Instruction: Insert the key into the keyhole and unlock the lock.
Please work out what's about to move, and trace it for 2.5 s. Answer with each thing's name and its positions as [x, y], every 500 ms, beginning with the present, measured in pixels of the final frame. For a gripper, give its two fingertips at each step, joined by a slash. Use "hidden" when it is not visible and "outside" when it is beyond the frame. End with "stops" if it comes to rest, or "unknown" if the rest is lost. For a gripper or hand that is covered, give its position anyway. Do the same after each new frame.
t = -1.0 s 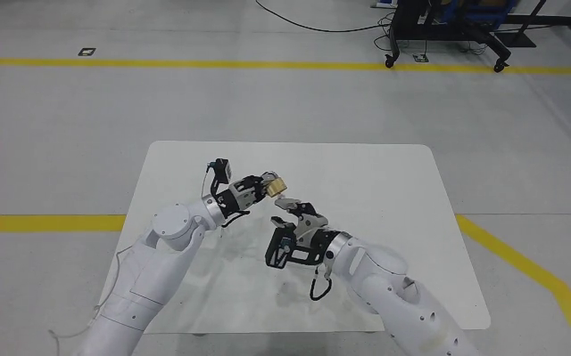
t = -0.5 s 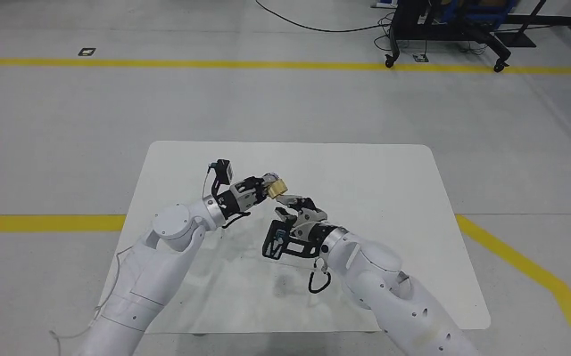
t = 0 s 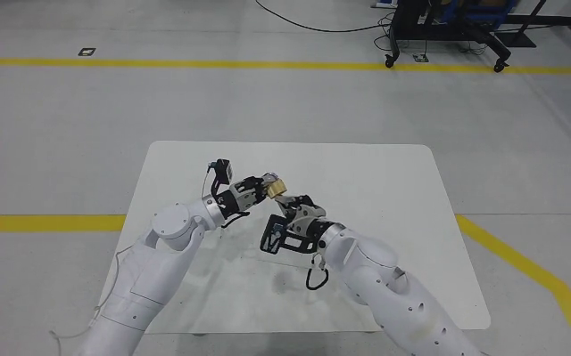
brass padlock: [275, 185] [278, 186] [284, 200] [293, 235] stops
small metal key: [281, 197] [293, 190] [297, 205] [302, 243] stops
robot's left gripper: [279, 178]/[279, 178] [271, 172]/[271, 172] [284, 186]/[285, 186] [292, 225]/[292, 225] [274, 221]/[301, 206] [256, 181]/[288, 165]
robot's right gripper: [279, 197]/[280, 196] [292, 189]/[293, 188] [325, 201]/[348, 170] [344, 210]/[380, 168] stops

